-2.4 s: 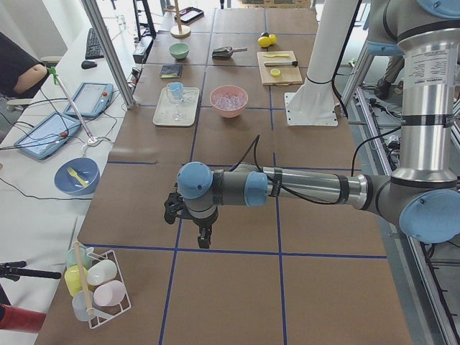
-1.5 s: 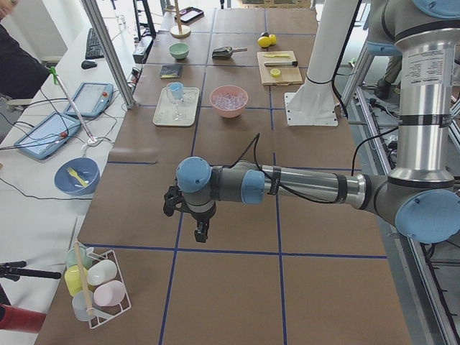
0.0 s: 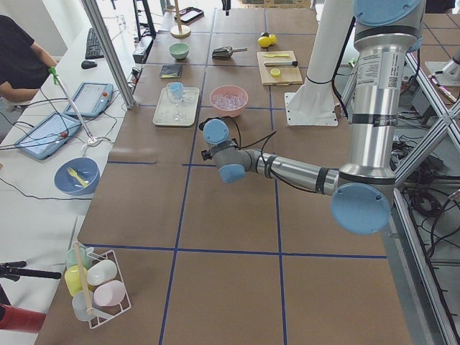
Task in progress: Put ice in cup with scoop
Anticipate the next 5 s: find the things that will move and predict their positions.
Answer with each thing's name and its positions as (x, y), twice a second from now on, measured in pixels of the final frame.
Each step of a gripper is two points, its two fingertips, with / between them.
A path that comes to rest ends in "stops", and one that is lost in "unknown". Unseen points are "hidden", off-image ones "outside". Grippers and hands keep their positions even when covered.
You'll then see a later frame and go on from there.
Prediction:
robot's left gripper: (211, 157)/(230, 150) (213, 135)/(231, 132) (222, 123)/(239, 122) stops
robot's right gripper: (230, 17)/(227, 12) (232, 17)/(229, 13) (239, 22)/(236, 18) (245, 33)/(244, 29) (244, 43)/(244, 38) (244, 48)/(244, 42) (244, 51)/(244, 45) (244, 55)/(243, 48) (243, 56)/(242, 52) stops

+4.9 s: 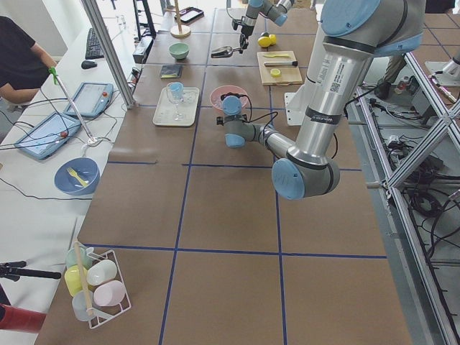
metal scoop: (224, 52) (226, 52) (228, 58) (227, 63) (226, 67) (230, 73) (233, 72) (236, 71) (236, 72) (234, 74) (233, 75)
robot's right gripper: (242, 54)/(242, 53) (244, 53)/(243, 52) (247, 59)/(245, 58) (244, 60)/(242, 59) (245, 64)/(243, 63) (248, 65)/(245, 64) (250, 61)/(247, 59) (251, 55)/(248, 54) (248, 53)/(245, 52) (245, 54)/(241, 52) (243, 55)/(239, 54)

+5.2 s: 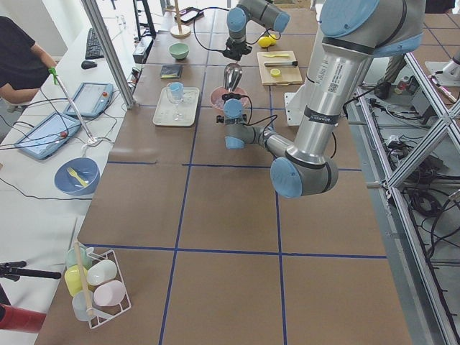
metal scoop: (233, 75) (233, 79) (234, 83) (234, 86) (235, 89) (234, 91) (233, 92) (231, 93) stops
robot's left gripper: (223, 121)/(239, 121) (223, 120)/(239, 120) (223, 120)/(239, 120) (223, 119)/(239, 119) (220, 116)/(237, 116) stops
robot's right gripper: (243, 55)/(240, 54) (244, 58)/(241, 57) (243, 65)/(240, 63) (244, 68)/(241, 67) (245, 73)/(241, 72) (243, 75)/(240, 74) (242, 78)/(239, 77) (242, 82)/(239, 81) (243, 81)/(240, 80) stops

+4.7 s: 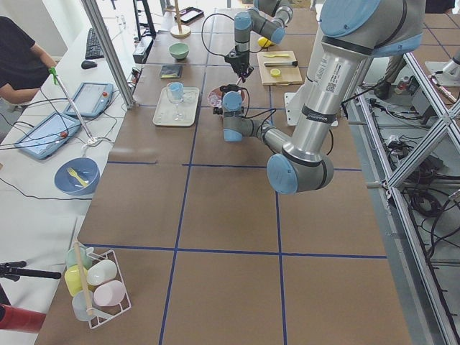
metal scoop: (229, 93) (229, 93) (229, 93) (230, 93) (230, 92) (232, 92) (233, 89) (233, 85) (233, 82) (229, 78) (217, 73)
robot's right gripper: (245, 83)/(242, 82) (245, 85)/(242, 84) (244, 86)/(241, 85) (246, 86)/(244, 84) (250, 87)/(248, 86) (252, 87)/(249, 85) (249, 84)/(247, 82) (250, 84)/(248, 82) (250, 81)/(248, 80) (248, 76)/(246, 75) (235, 70)/(234, 69)

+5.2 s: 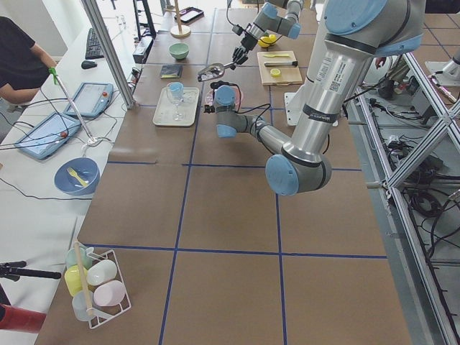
metal scoop: (213, 72) (204, 72) (195, 72) (190, 72) (191, 69) (192, 67) (193, 65) (200, 57) (209, 47) (215, 43) (219, 48)
robot's left gripper: (210, 112)/(226, 111) (209, 112)/(226, 112) (209, 112)/(226, 112) (208, 112)/(225, 112) (208, 112)/(225, 112) (208, 112)/(225, 112) (206, 114)/(223, 114) (200, 125)/(217, 124) (192, 148)/(210, 145) (189, 168)/(207, 164) (188, 181)/(207, 177)
robot's right gripper: (232, 70)/(231, 68) (219, 68)/(219, 67) (207, 70)/(207, 69) (210, 69)/(210, 67) (209, 65)/(209, 63) (210, 62)/(210, 61) (211, 60)/(211, 58) (217, 50)/(217, 48) (225, 43)/(225, 42) (231, 45)/(232, 43) (235, 51)/(235, 50)

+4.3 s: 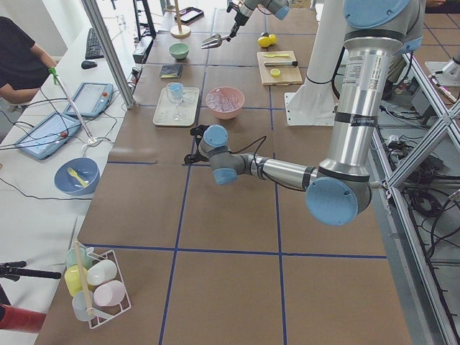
metal scoop: (214, 42) (218, 47) (221, 51) (223, 54) stops
robot's left gripper: (190, 162)/(209, 159) (188, 177)/(207, 173) (186, 183)/(205, 179) (186, 183)/(205, 179) (185, 183)/(204, 179) (180, 186)/(199, 181) (163, 202)/(183, 192) (164, 217)/(181, 198) (186, 220)/(197, 197) (178, 235)/(191, 213) (196, 241)/(203, 216)
robot's right gripper: (229, 42)/(230, 41) (233, 49)/(234, 47) (237, 54)/(238, 53) (239, 57)/(240, 56) (240, 58)/(241, 56) (242, 57)/(244, 51) (240, 45)/(241, 39) (237, 24)/(236, 19) (235, 12)/(232, 6) (234, 3)/outside (235, 3)/outside

